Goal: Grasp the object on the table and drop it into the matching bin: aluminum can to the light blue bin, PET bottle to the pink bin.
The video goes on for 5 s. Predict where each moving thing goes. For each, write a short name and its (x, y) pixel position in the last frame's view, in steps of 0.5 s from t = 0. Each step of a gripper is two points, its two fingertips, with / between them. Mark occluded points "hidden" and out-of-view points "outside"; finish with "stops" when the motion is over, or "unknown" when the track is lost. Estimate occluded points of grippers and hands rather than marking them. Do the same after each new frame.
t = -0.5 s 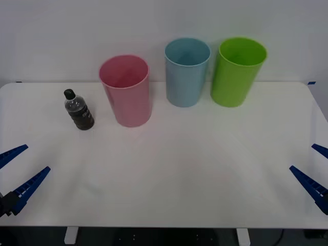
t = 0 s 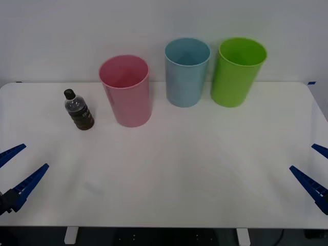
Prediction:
robot's left gripper: (44, 165)/(23, 147) (53, 158)/(28, 147) (61, 155)/(32, 148) (71, 148)/(42, 143) (79, 135)/(52, 132) (85, 126)/(58, 124) (91, 118)/(65, 117) (94, 111)/(68, 110) (94, 109)/(68, 108) (88, 109)/(75, 109) (83, 110)/(78, 109)

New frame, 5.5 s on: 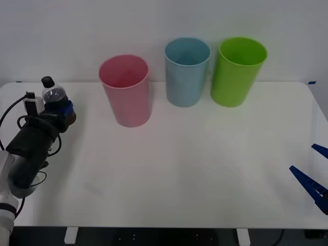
PET bottle with dark drink and black cap: (59, 102) (34, 80) (34, 50) (61, 34) (95, 31) (110, 33) (115, 33) (121, 46) (126, 68) (132, 90) (134, 98)
robot's left gripper: (65, 101)/(60, 101) (43, 80)/(37, 80) (33, 46)/(27, 46) (69, 29)/(63, 29) (106, 27)/(101, 26) (118, 34)/(114, 32) (124, 35)/(120, 33) (134, 37)/(114, 28) (130, 38)/(106, 30) (97, 47)/(74, 40) (49, 72)/(26, 62)

